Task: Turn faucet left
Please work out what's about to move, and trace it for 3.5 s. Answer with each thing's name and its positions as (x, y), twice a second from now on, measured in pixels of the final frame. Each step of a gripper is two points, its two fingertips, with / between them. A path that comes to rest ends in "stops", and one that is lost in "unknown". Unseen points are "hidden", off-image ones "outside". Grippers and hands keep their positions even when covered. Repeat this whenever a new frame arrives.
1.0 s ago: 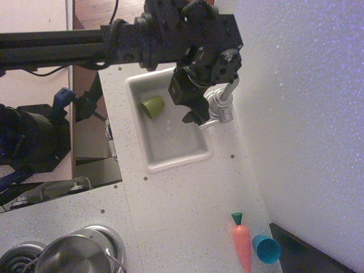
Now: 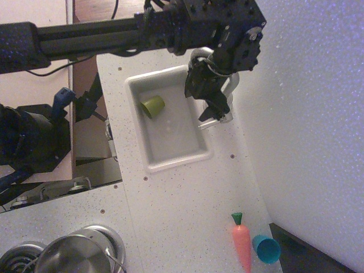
black robot gripper: (198, 119)/(186, 97) (208, 121)/(195, 96) (206, 125)/(191, 104) (200, 127)/(187, 105) (193, 126)/(190, 101) (175, 134)/(173, 108) (142, 159)/(136, 131) (135, 175)/(139, 140)

